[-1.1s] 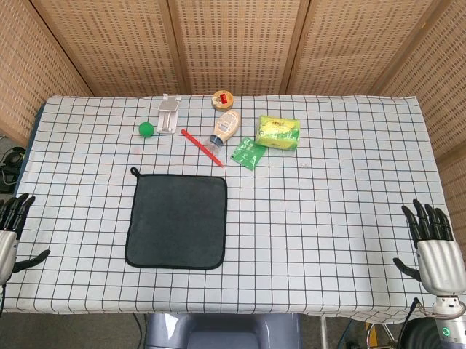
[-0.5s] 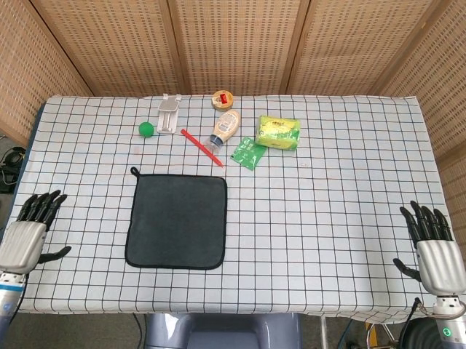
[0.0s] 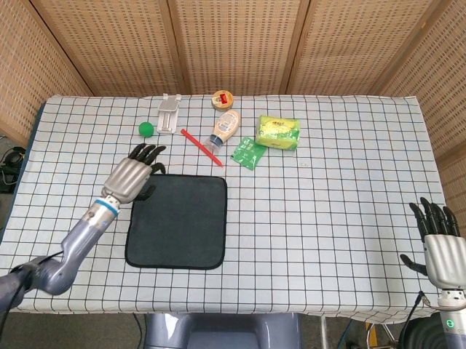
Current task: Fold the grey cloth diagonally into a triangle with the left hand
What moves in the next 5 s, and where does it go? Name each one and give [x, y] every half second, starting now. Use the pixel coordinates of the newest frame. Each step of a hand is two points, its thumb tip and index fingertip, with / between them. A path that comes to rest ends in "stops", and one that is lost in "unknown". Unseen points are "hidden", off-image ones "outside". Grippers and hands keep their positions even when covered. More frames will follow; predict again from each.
grey cloth with yellow underside: [177, 221] [177, 221] [177, 221] [177, 221] [178, 221] [178, 221] [175, 225] [171, 230] [167, 233] [165, 234] [163, 235]
left robot hand: [155, 187]/[165, 173] [195, 187]/[206, 174] [212, 182]/[219, 175] [218, 182]/[224, 177] [220, 182]/[225, 178] [215, 182]/[219, 178] [190, 197]/[194, 193] [166, 215]/[171, 210] [153, 232]/[158, 226] [147, 242]/[151, 235] [141, 249]/[144, 243]
right robot hand: [401, 256]/[410, 204] [406, 252]/[417, 199] [410, 249]/[424, 197] [412, 249]/[427, 196] [413, 248]/[429, 196] [411, 249]/[426, 196] [407, 250]/[420, 197] [405, 250]/[418, 197] stops

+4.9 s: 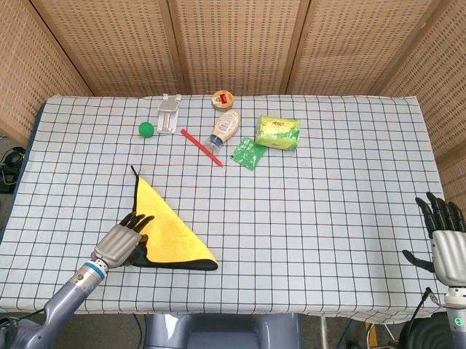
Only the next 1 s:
left robot hand: [141, 249]/[145, 243] [138, 252]/[141, 245] [132, 268]/[151, 232]

